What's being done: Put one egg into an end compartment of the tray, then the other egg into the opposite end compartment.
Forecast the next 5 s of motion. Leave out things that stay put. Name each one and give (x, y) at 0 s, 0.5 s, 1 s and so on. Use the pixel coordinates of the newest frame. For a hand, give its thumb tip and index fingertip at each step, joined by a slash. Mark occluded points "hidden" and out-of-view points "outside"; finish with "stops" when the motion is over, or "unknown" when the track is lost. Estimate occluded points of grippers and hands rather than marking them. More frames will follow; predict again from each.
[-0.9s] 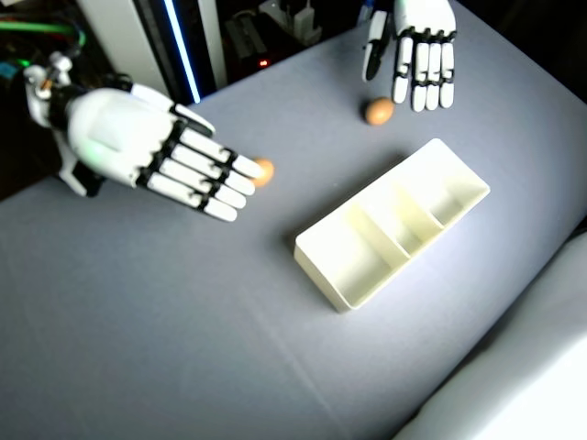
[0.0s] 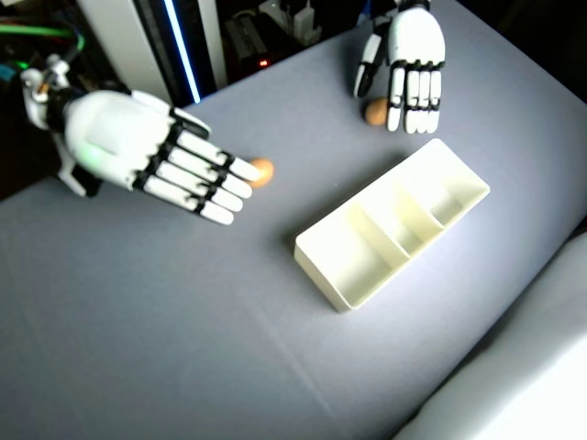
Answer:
brown egg: (379, 111) (379, 109) (393, 106) (439, 140) (446, 185) (443, 197) stops
brown egg: (258, 172) (258, 172) (258, 172) (258, 172) (258, 172) hidden hidden hidden hidden (363, 270) (356, 276)
left robot hand: (209, 134)/(258, 175) (208, 135)/(255, 176) (207, 136)/(253, 176) (206, 139)/(252, 178) (205, 133)/(255, 170) (221, 142)/(281, 158) (247, 165)/(292, 176) (274, 173)/(305, 178) (336, 207)/(369, 210) (357, 186)/(419, 198) (291, 119)/(361, 146)
right robot hand: (358, 95)/(392, 129) (361, 105)/(386, 139) (380, 108)/(391, 129) (420, 142)/(440, 162) (409, 152)/(466, 192) (411, 100)/(454, 131) (409, 78)/(439, 102) (417, 75)/(444, 97) (415, 81)/(450, 106) (411, 82)/(449, 106) (409, 59)/(467, 63)

